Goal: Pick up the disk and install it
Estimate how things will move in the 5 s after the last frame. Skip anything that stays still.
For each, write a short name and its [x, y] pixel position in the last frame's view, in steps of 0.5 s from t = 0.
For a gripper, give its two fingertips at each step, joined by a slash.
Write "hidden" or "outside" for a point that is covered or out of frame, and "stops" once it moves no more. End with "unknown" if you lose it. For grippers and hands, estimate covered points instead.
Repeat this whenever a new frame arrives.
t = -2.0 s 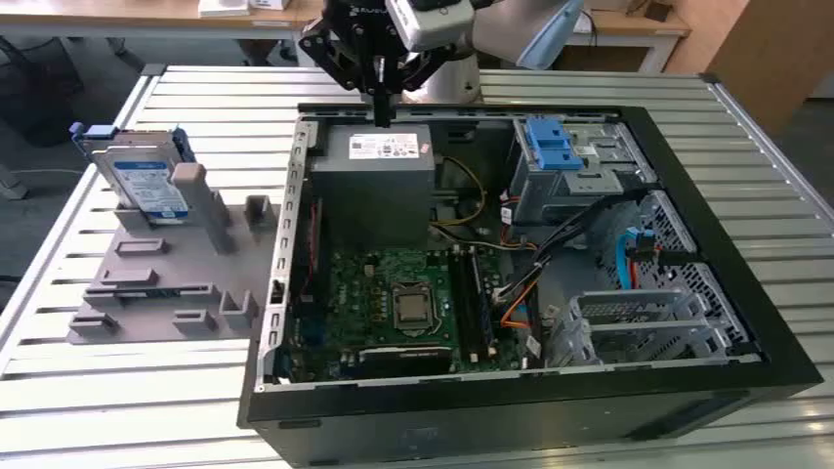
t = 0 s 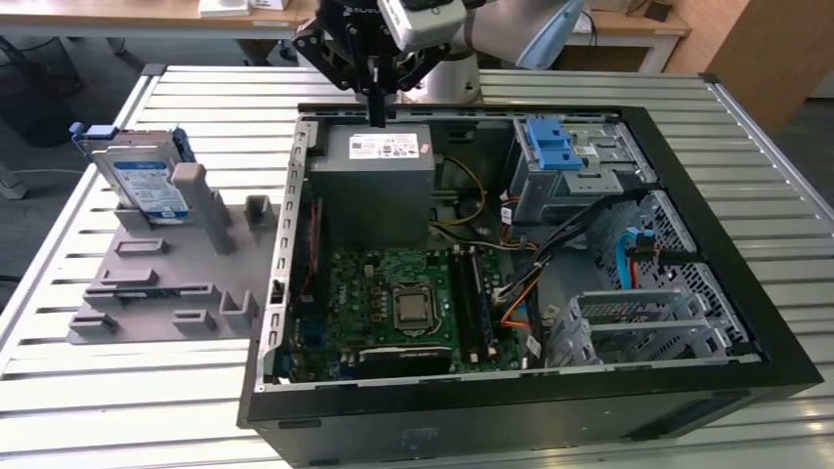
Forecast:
gripper: [380, 125]/[379, 125] [378, 125]/[377, 125] [375, 125]/[375, 125] [372, 125]/[372, 125] [369, 125]/[369, 125] [366, 125]/[366, 125] [364, 125]/[363, 125] [361, 126]/[361, 126] [359, 126]/[358, 126] stops

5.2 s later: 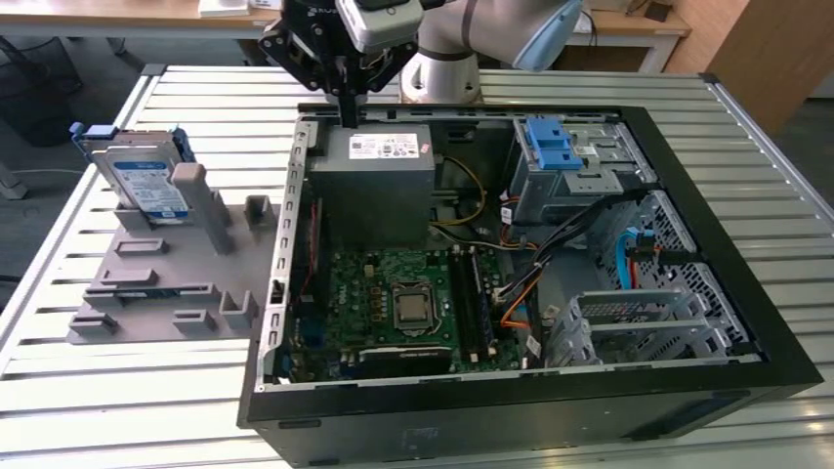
gripper: [353, 126]/[352, 126] [350, 126]/[350, 126] [348, 126]/[347, 126] [345, 126]/[345, 126] [342, 127]/[342, 127] [340, 127]/[339, 127] [337, 127]/[337, 127] [335, 127]/[334, 127] [332, 127]/[332, 127] stops

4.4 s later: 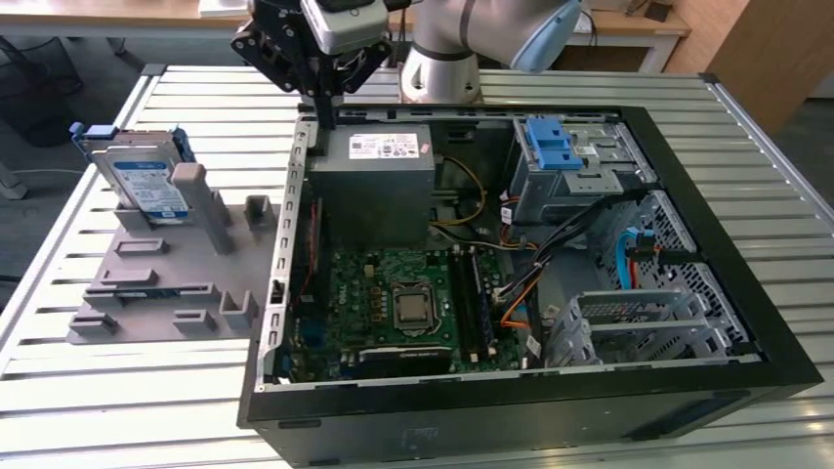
gripper: [331, 127]/[330, 127] [328, 128]/[328, 128] [326, 128]/[325, 128] [324, 128]/[323, 128] [321, 128]/[321, 128] [319, 128]/[318, 128] [317, 129]/[316, 129] [314, 129]/[314, 129] [312, 129]/[311, 129] stops

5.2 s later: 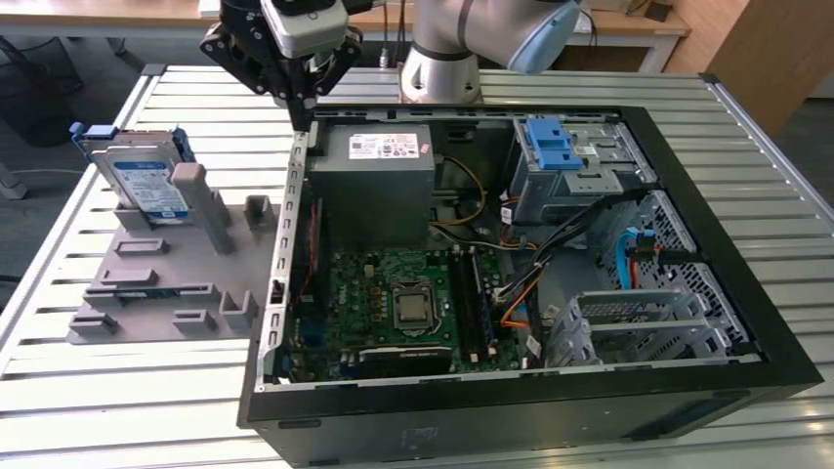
gripper: [306, 130]/[306, 130] [304, 130]/[303, 130] [301, 130]/[301, 130] [299, 131]/[298, 131] [294, 131]/[294, 131] [288, 131]/[287, 131] [285, 132]/[284, 132] stops

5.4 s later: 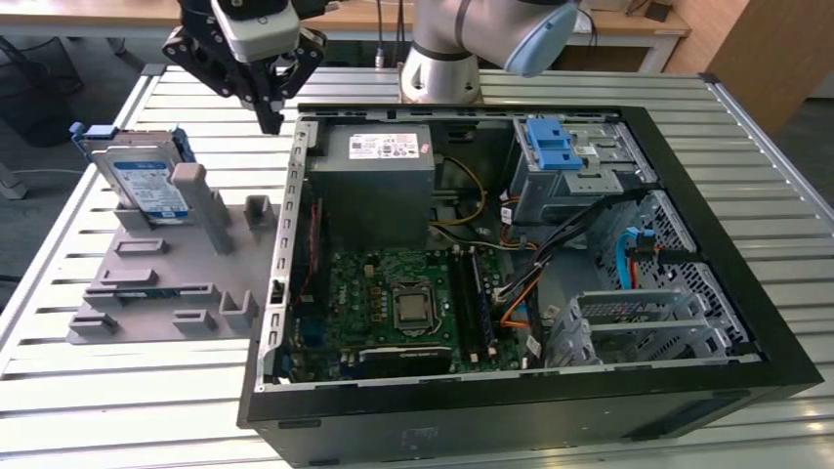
gripper: [276, 133]/[275, 133] [274, 133]/[274, 133] [273, 133]/[272, 133] [269, 135]/[269, 135] [267, 136]/[267, 136] [265, 137]/[264, 137] [264, 137]/[264, 137] stops

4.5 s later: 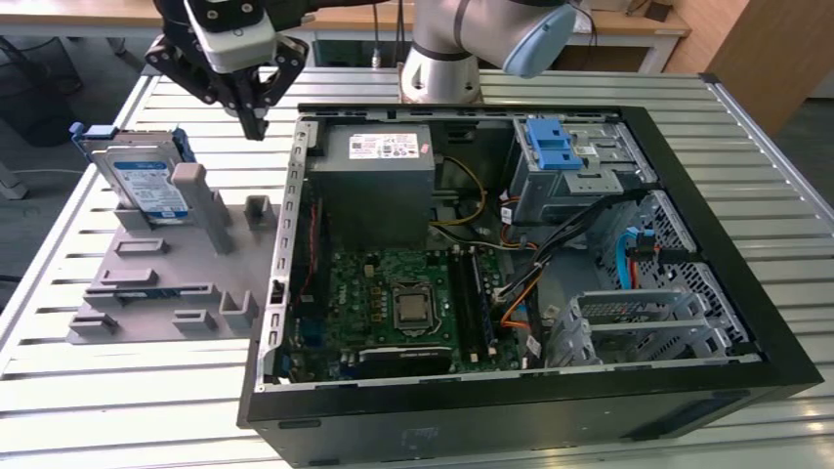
gripper: [260, 139]/[260, 139] [259, 140]/[258, 140] [258, 140]/[257, 140] [257, 140]/[257, 140] [256, 141]/[256, 141] [255, 141]/[255, 141] [254, 142]/[253, 142] [250, 143]/[249, 143] [243, 143]/[242, 143] [238, 143]/[237, 143] [234, 143]/[233, 143]

